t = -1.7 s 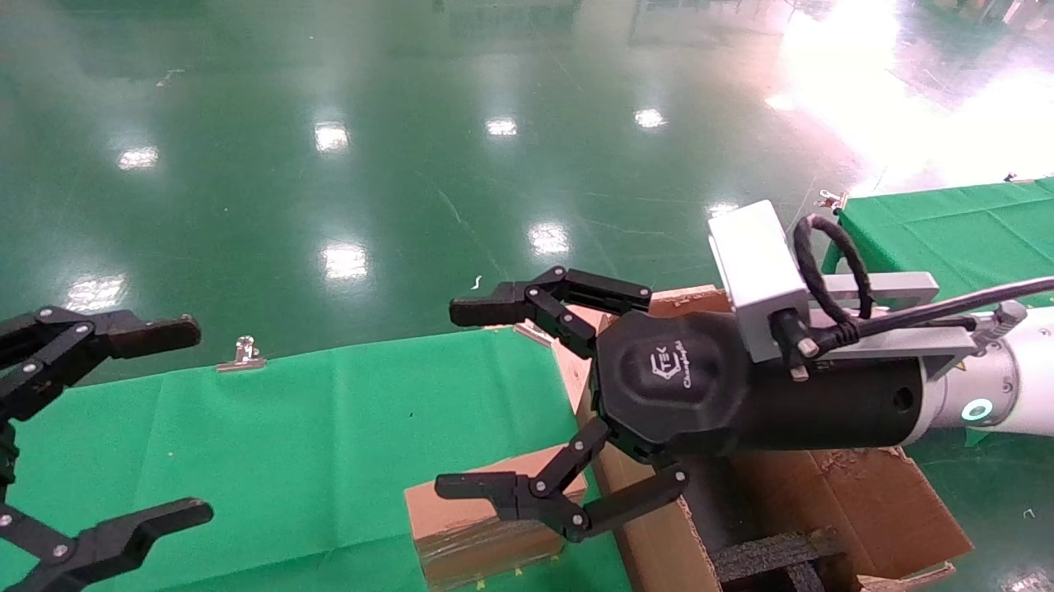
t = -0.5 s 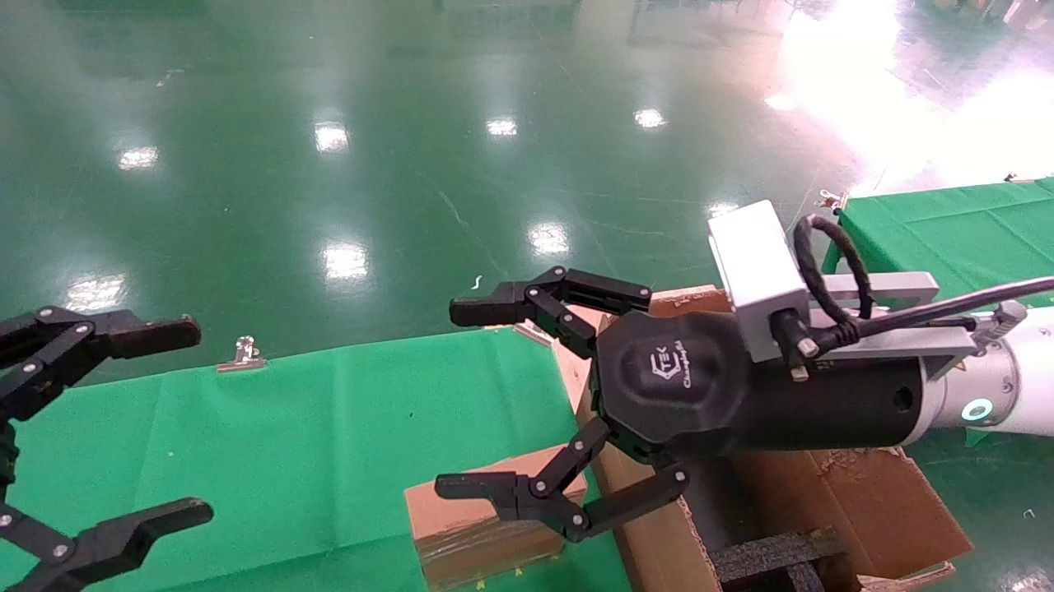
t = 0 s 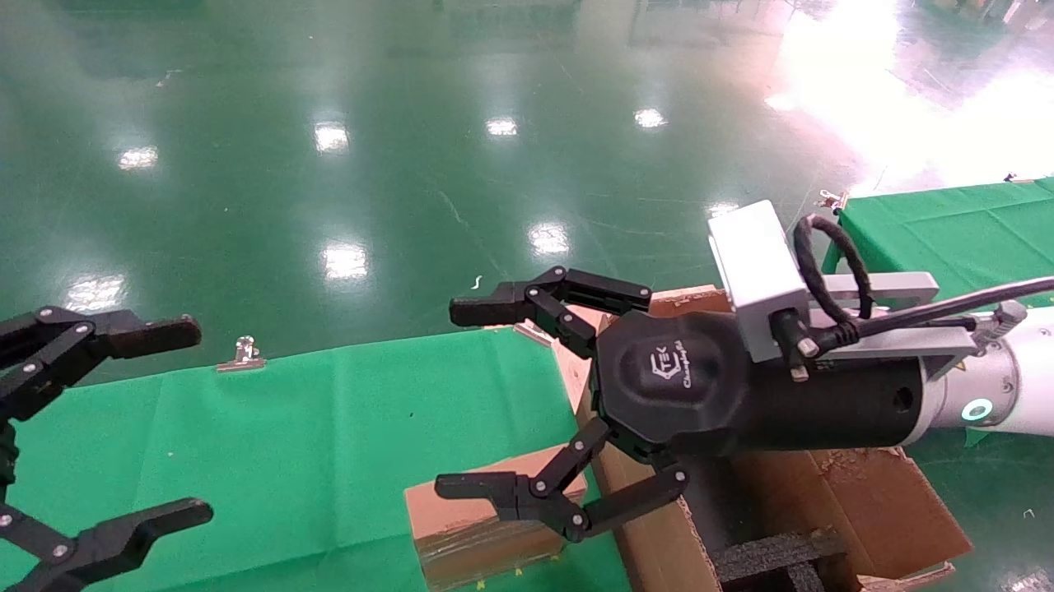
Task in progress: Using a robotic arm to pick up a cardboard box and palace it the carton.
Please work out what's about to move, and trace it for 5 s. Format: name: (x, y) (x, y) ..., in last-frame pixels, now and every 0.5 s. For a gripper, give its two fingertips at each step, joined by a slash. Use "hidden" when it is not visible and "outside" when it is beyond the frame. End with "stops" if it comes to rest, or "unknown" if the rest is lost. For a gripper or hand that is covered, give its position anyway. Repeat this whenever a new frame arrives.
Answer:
small cardboard box: (492, 516) (492, 516) (492, 516) (492, 516) (492, 516) (492, 516) (492, 511) (497, 453) (529, 341) (631, 285) (717, 292)
robot's left gripper: (62, 546)/(60, 370) (65, 542)/(63, 371) (87, 512)/(83, 386) (107, 468)/(104, 414) (110, 449)/(109, 430) (107, 465)/(105, 416) (90, 506)/(86, 388) (68, 537)/(65, 373) (61, 545)/(59, 369) stops
robot's right gripper: (453, 466)/(461, 327) (459, 501)/(462, 369) (488, 549)/(473, 447) (508, 547)/(484, 463) (522, 540)/(492, 463) (519, 537)/(492, 467) (510, 528)/(492, 481) (505, 485)/(498, 465) (534, 344)/(530, 327) (620, 287)/(618, 270) (780, 315)/(781, 300)

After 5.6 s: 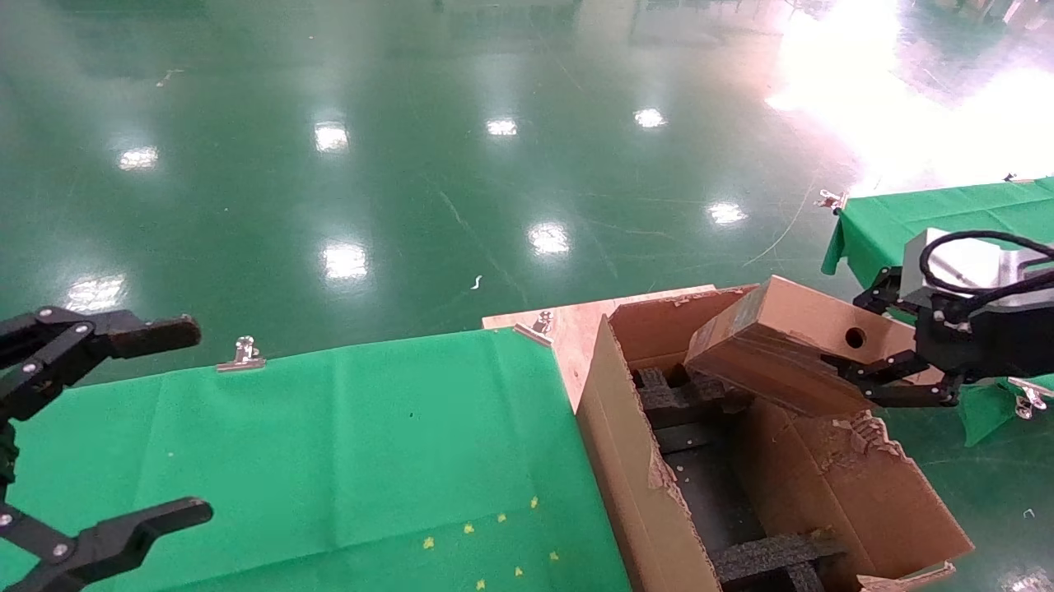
small cardboard box: (807, 350) (835, 373) (837, 377) (851, 419) (835, 437) (817, 447) (799, 457) (789, 466) (787, 470) (786, 470) (778, 476)
robot's right gripper: (833, 355)/(836, 341) (843, 358)/(851, 351) (847, 365)/(856, 359) (856, 401)/(866, 396) (841, 420)/(850, 416) (819, 431)/(828, 428) (797, 443)/(805, 440) (784, 460)/(791, 457) (778, 466)/(787, 463) (775, 460)/(792, 453) (767, 415)/(801, 400)

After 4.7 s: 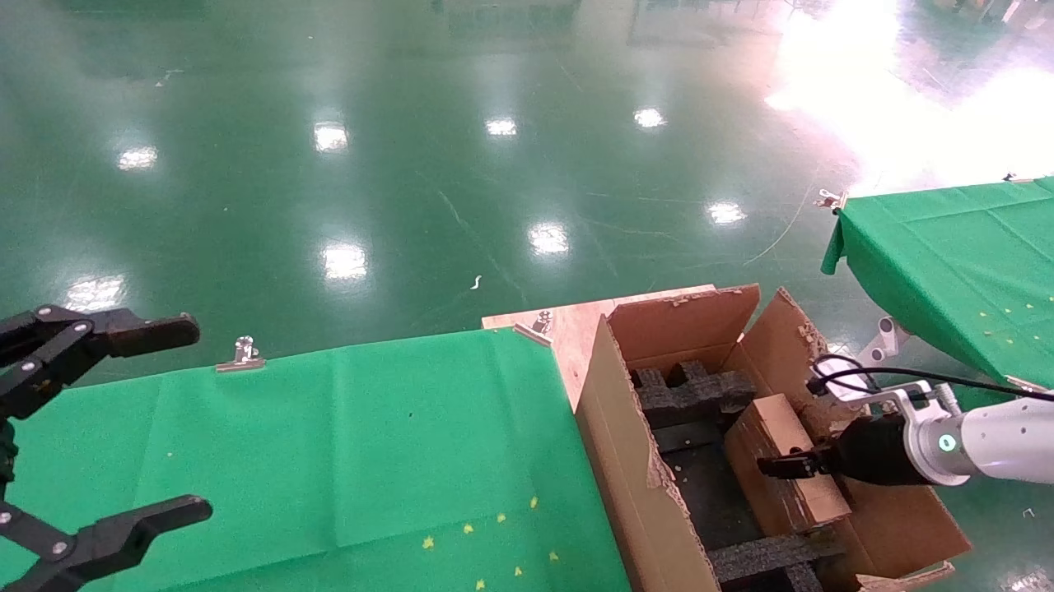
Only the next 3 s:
small cardboard box: (786, 470) (772, 479) (759, 488) stops
robot's right gripper: (773, 452)/(797, 442) (754, 374)/(793, 355) (677, 307)/(719, 274) (656, 308)/(696, 272) (602, 330)/(637, 287) (538, 360)/(566, 301) (485, 399)/(506, 313)

